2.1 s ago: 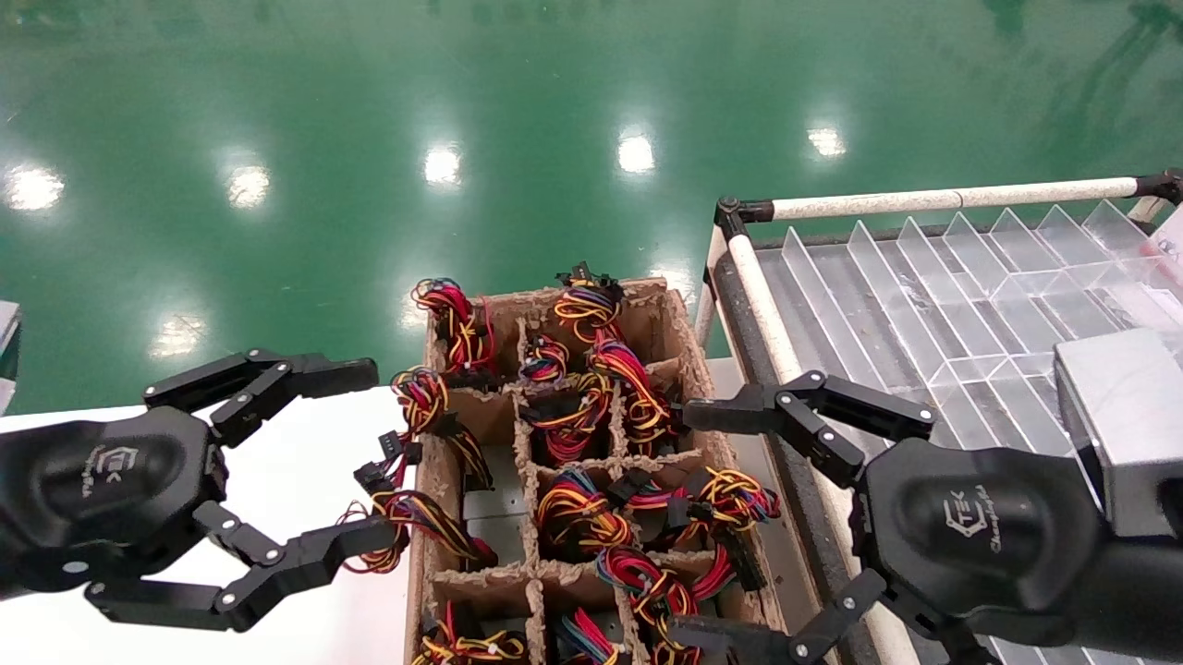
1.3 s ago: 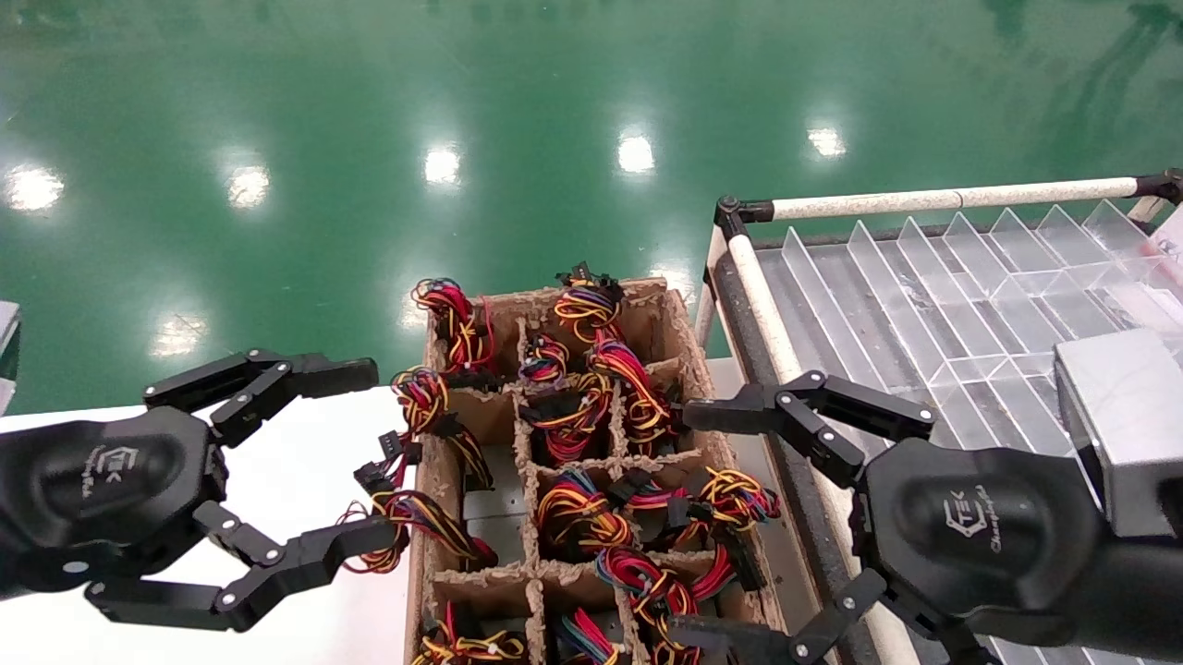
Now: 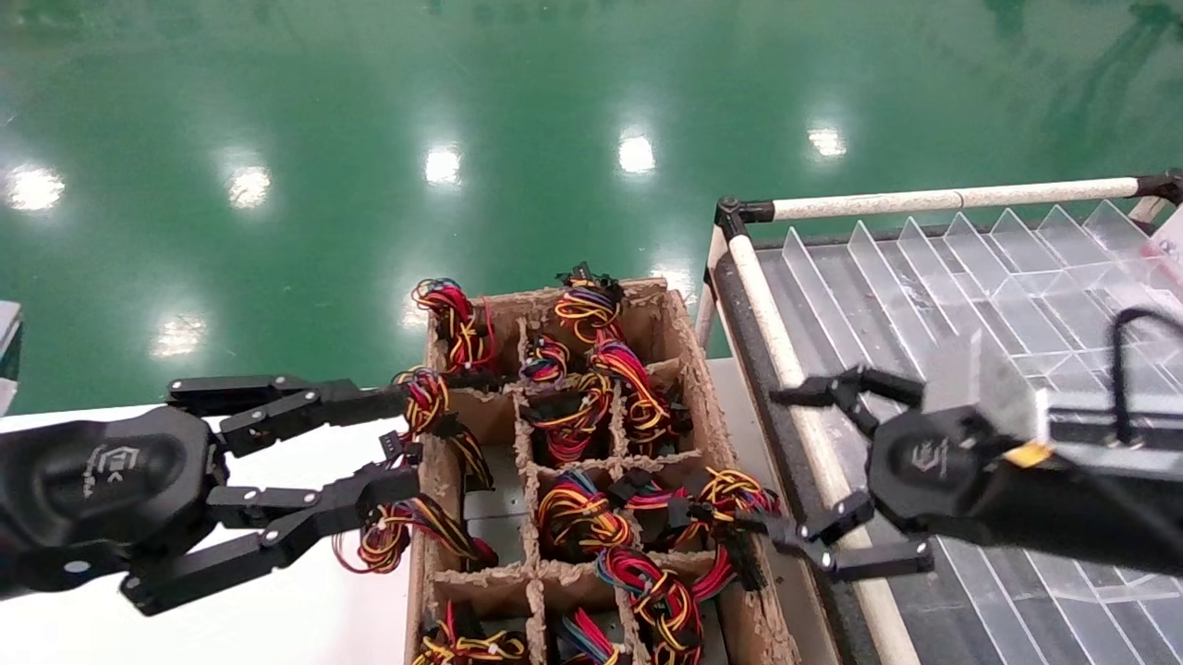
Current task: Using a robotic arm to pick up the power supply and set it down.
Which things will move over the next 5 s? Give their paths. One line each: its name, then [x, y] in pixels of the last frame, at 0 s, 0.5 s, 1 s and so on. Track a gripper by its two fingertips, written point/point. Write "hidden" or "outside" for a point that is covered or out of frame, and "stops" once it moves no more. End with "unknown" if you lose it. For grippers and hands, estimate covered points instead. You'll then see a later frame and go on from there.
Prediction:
grey power supply with coloured cables: [688, 528] [688, 528] [688, 528] [688, 528] [687, 519] [687, 451] [722, 299] [806, 170] [851, 190] [824, 184] [820, 200]
robot's left gripper: [407, 479]/[396, 387] [413, 446]/[409, 413] [413, 433]/[412, 425] stops
robot's right gripper: [756, 536]/[775, 436] [755, 544]/[775, 456] [755, 530]/[772, 463] [757, 524]/[765, 494] [746, 506]/[748, 493] [747, 341]/[748, 329] [825, 50]/[829, 35] outside outside [916, 14]/[921, 4] [905, 30]/[910, 20]

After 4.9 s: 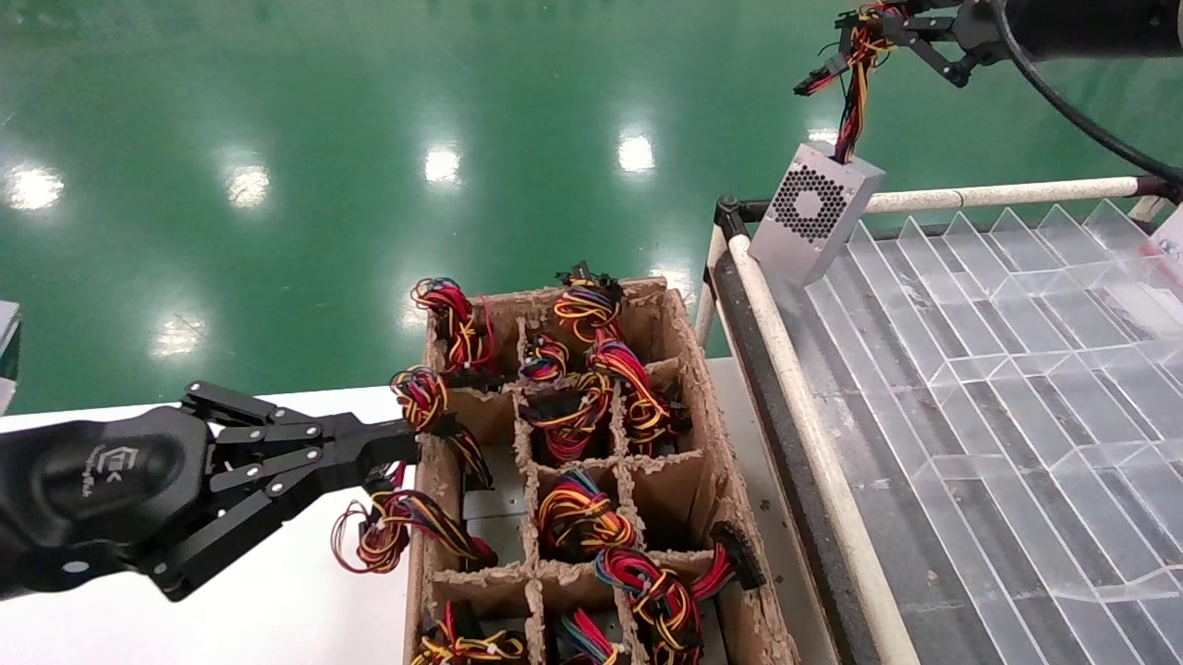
grey power supply with coloured cables: [817, 201] [832, 193] [819, 195] [809, 192] [814, 183] [819, 174] [819, 191] [815, 225] [809, 235] [803, 208] [804, 200]
robot's right gripper: [903, 30]/[908, 20] [915, 22]/[920, 13] [884, 30]/[889, 21] [865, 11]/[870, 2] outside outside [890, 17]/[896, 9] [873, 57]/[878, 48] [869, 66]/[874, 58] [870, 43]/[876, 36] [877, 40]/[883, 32]

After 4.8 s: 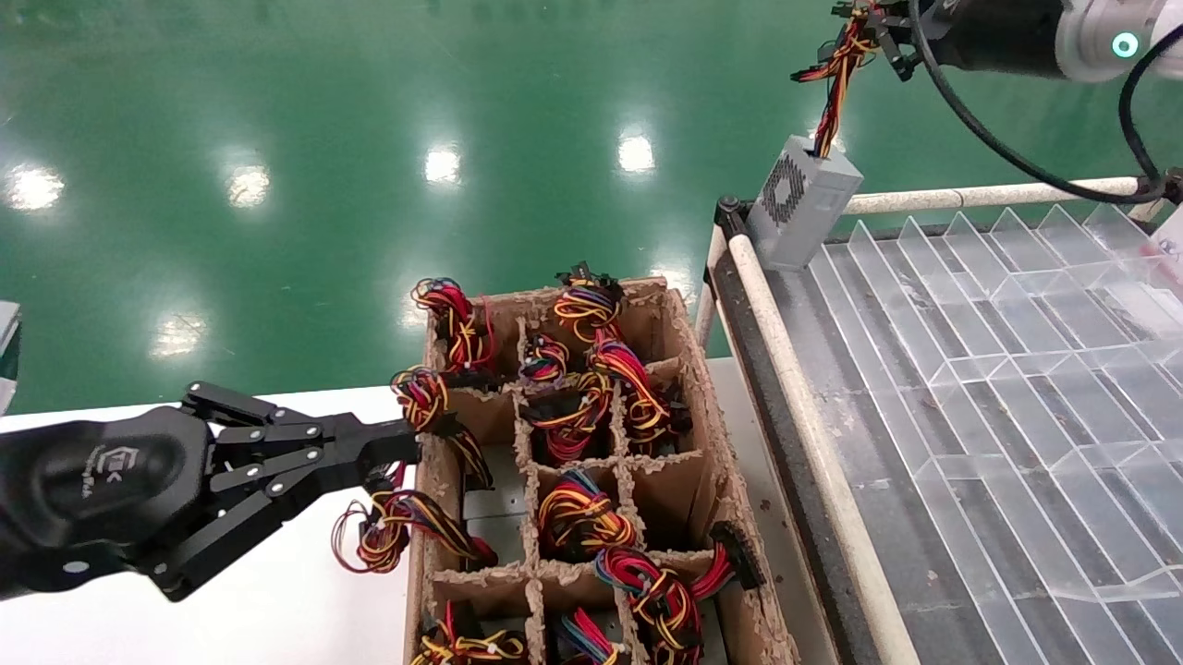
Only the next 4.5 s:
robot's left gripper: [413, 432]/[412, 425] [413, 432]/[412, 425] [413, 432]/[412, 425] [413, 432]/[412, 425] [413, 432]/[412, 425] [413, 432]/[412, 425] [413, 432]/[412, 425] [413, 439]/[411, 419] [410, 470]/[400, 394] [396, 505]/[381, 372]
robot's right gripper: [882, 32]/[888, 25] [863, 56]/[869, 49] [842, 72]/[847, 66] [822, 90]/[828, 82] [803, 104]/[820, 80] [762, 94]/[797, 39] [742, 134]/[790, 65] [730, 205]/[777, 133] [715, 342]/[750, 250] [714, 598]/[721, 440]

